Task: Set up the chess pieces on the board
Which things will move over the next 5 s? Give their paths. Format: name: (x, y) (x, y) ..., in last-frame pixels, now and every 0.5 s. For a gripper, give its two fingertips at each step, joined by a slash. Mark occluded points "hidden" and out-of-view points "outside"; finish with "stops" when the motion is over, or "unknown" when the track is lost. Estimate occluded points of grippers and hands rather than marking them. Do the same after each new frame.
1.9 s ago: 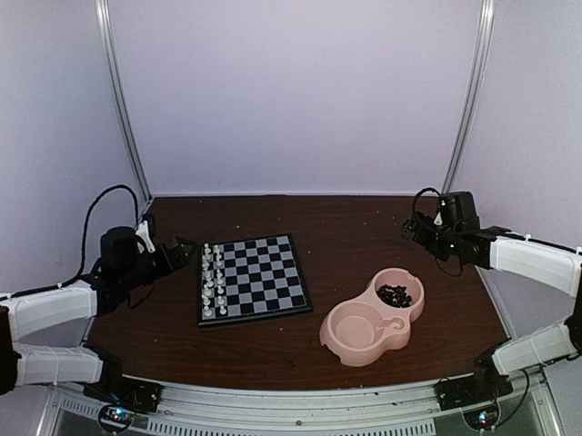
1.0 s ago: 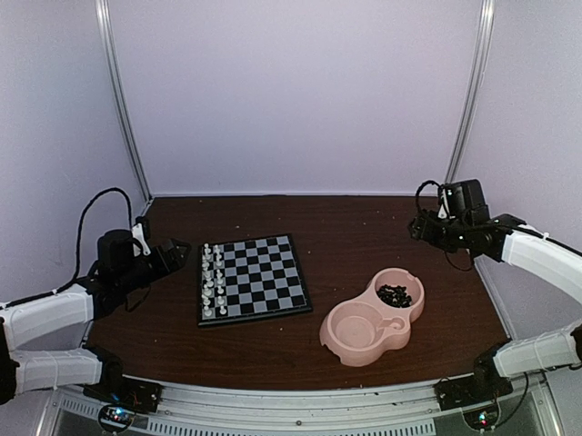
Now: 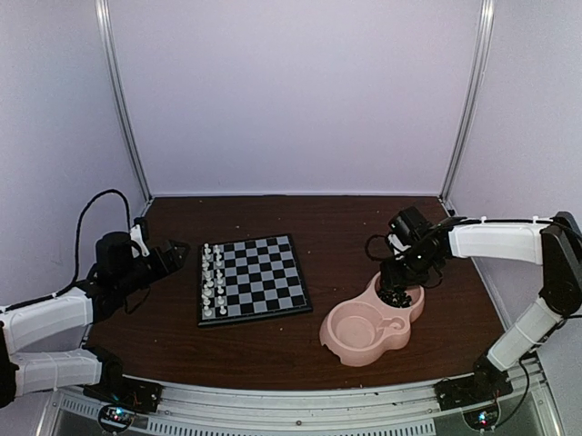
black chess piece: (388, 292) (388, 292) (388, 291) (387, 289) (378, 285) (349, 279) (301, 279) (290, 291) (293, 291) stops
left gripper: (190, 245)/(188, 252) (194, 251)/(192, 256) (194, 251)/(192, 256) (194, 251)/(192, 256) (193, 251)/(191, 256) (193, 251)/(191, 256) (194, 251)/(192, 256) (196, 252)/(195, 257) (201, 248)/(199, 254) (240, 260)/(237, 267) (275, 286)/(266, 296)
right gripper: (390, 294)/(385, 289) (389, 297)/(384, 292) (389, 294)/(384, 289) (388, 291)/(384, 287) (379, 285)/(374, 281) (350, 279)/(345, 275) (302, 280)/(298, 275) (291, 292)/(287, 287) (296, 292)/(291, 286) (316, 281)/(311, 271) (336, 271)/(331, 260)

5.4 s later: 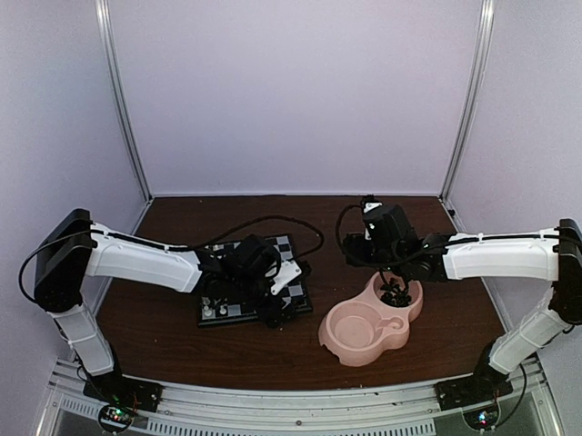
black chess piece: (296, 294) (296, 294) (296, 294) (296, 294) (296, 294) (290, 288) (285, 283) (285, 279) (285, 279) (287, 281) (290, 272)
left gripper: (296, 307)/(284, 320) (297, 302)/(286, 313) (298, 296)/(289, 305) (297, 293)/(291, 301) (294, 293)/(290, 298) (288, 286)/(286, 292) (282, 282)/(280, 288) (281, 279)/(279, 284) (281, 278)/(280, 285) (279, 278)/(278, 288) (260, 266)/(258, 275)
right gripper: (350, 265)/(346, 253) (350, 265)/(346, 253) (349, 266)/(344, 254) (345, 265)/(340, 254) (341, 264)/(336, 251) (311, 269)/(308, 262) (297, 273)/(294, 266) (292, 279)/(289, 271) (289, 280)/(287, 274) (292, 280)/(290, 275) (293, 272)/(290, 267)

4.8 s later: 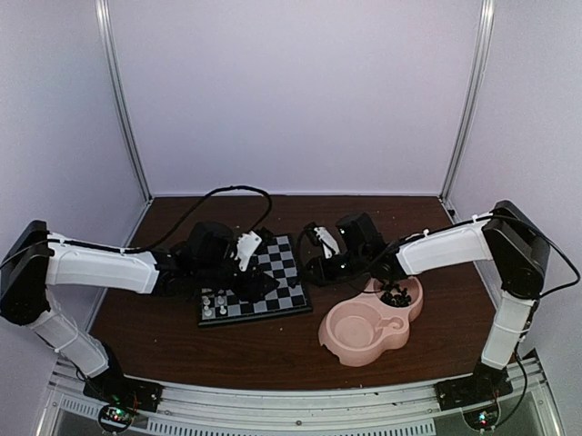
black chess piece: (292, 282) (287, 262) (290, 267) (291, 270) (292, 270) (292, 270) (292, 270) (292, 270) (292, 270) (292, 270) (286, 275)
left gripper: (277, 280)/(276, 287) (240, 250)/(237, 261) (225, 249)/(222, 259) (225, 249)/(223, 259) (227, 250)/(224, 260) (227, 250)/(225, 260) (227, 250)/(225, 260) (196, 246)/(195, 257) (188, 252)/(187, 264) (189, 262)/(189, 273) (192, 260)/(191, 271)
right gripper: (296, 282)/(295, 276) (289, 262)/(286, 257) (292, 267)/(287, 262) (293, 271)/(288, 266) (293, 275)/(288, 267) (292, 276)/(287, 267) (292, 277)/(286, 267) (303, 271)/(295, 260) (311, 282)/(304, 273) (313, 302)/(308, 296) (303, 313)/(298, 307)

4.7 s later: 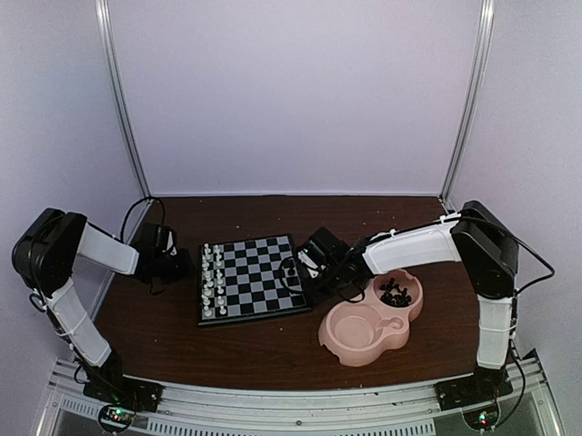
chessboard: (254, 279) (239, 282) (237, 283) (251, 287) (260, 289) stops
black chess piece: (292, 270) (280, 279) (277, 282) (291, 288) (301, 291) stops
black chess piece: (391, 284) (391, 284) hidden hidden (391, 284) (391, 284) (391, 284) hidden hidden (387, 272) (368, 273)
left gripper: (192, 262)/(193, 272) (192, 258)/(190, 269) (189, 261)/(187, 271) (202, 261)/(199, 269) (205, 253)/(202, 259) (196, 248)/(193, 253) (190, 245)/(188, 251) stops
right gripper: (312, 304)/(307, 299) (295, 321)/(290, 315) (304, 321)/(299, 314) (328, 298)/(323, 290) (364, 283)/(359, 274) (391, 284)/(385, 277) (395, 288)/(389, 282) (394, 290)/(387, 284) (393, 292)/(387, 286) (391, 281)/(388, 276) (373, 274)/(371, 268)

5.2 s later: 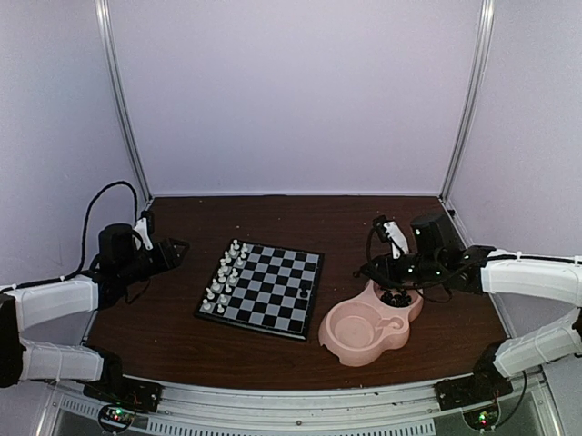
black chess piece: (357, 273) (321, 250) (318, 265) (316, 275) (313, 283) (307, 292) (301, 302) (298, 307) (298, 307) (298, 308) hidden
right gripper: (363, 273)/(361, 268) (326, 249)/(324, 244) (322, 265)/(321, 260) (320, 275)/(319, 270) (316, 283)/(314, 278) (310, 293)/(307, 288) (304, 303)/(300, 299) (301, 308)/(297, 303) stops

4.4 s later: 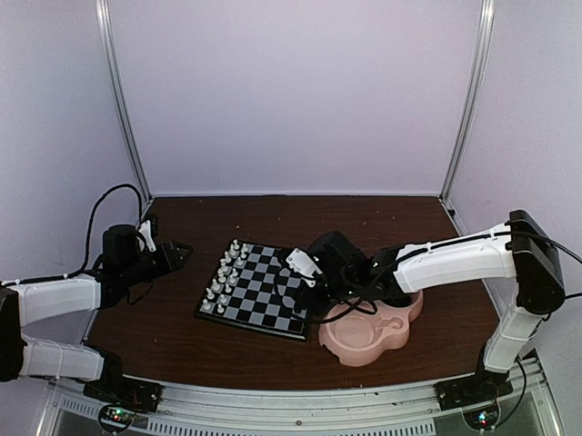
black chess piece: (298, 308) hidden hidden hidden hidden (306, 299) (316, 285) (308, 283) stops
right gripper: (301, 308)/(297, 303) (302, 310)/(298, 305) (303, 312)/(299, 308) (304, 313)/(299, 309) (303, 311)/(299, 307) (309, 300)/(306, 295) (319, 286)/(315, 281) (311, 284)/(307, 279) stops

